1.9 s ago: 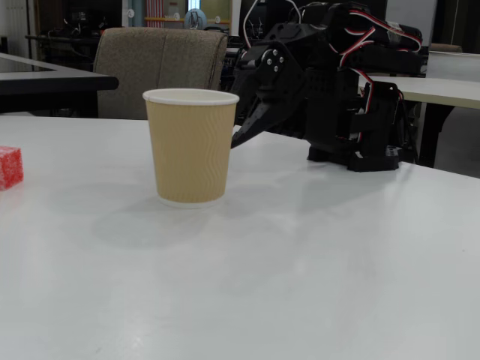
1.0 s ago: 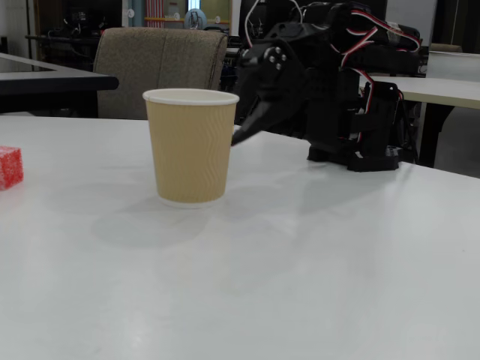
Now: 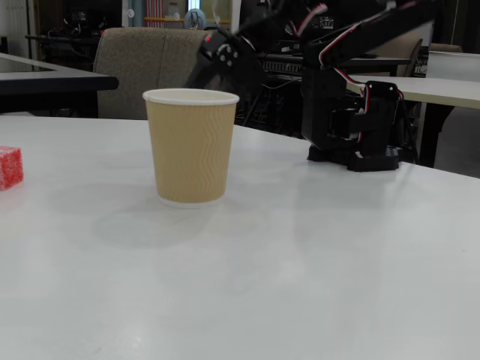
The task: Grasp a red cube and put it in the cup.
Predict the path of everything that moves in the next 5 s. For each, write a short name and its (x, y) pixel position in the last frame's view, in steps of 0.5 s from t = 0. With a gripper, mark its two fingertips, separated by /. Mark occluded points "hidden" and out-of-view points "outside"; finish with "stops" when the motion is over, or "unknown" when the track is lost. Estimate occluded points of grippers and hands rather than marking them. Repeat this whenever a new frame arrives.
black robot gripper: (174, 118)/(169, 112) (126, 110)/(123, 105) (75, 113)/(78, 109) (24, 119)/(33, 116) (2, 124)/(10, 118) (0, 128)/(2, 116) (0, 140)/(0, 126) (0, 153)/(0, 139) (0, 121)/(0, 112) (0, 148)/(0, 135) (0, 170)/(0, 159)

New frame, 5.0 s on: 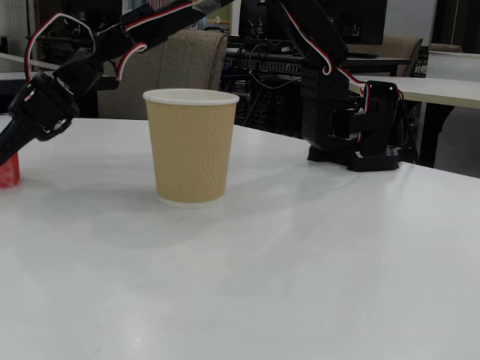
red foam cube: (2, 166) (2, 163) (2, 147) (38, 100) (87, 55) (139, 36) (175, 28) (188, 30) (196, 34) (202, 34) hidden
black robot gripper: (0, 170)/(0, 159) (0, 171)/(0, 160) (0, 155)/(0, 143) (26, 108)/(30, 99) (75, 61)/(76, 56) (134, 41)/(125, 38) (174, 34)/(158, 32) (188, 36)/(171, 33) (197, 40)/(180, 37) (203, 40)/(184, 38) (207, 28)/(174, 36)

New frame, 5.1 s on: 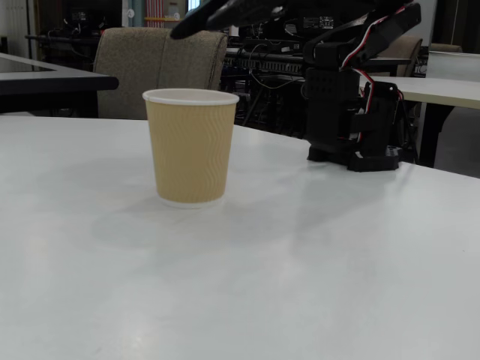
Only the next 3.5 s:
black robot gripper: (208, 25)/(172, 36) (158, 21)/(160, 50) (167, 87)/(170, 93) (202, 136)/(197, 129) (224, 152)/(218, 143) (240, 158)/(235, 150) (249, 159)/(243, 151) (251, 158)/(246, 151)

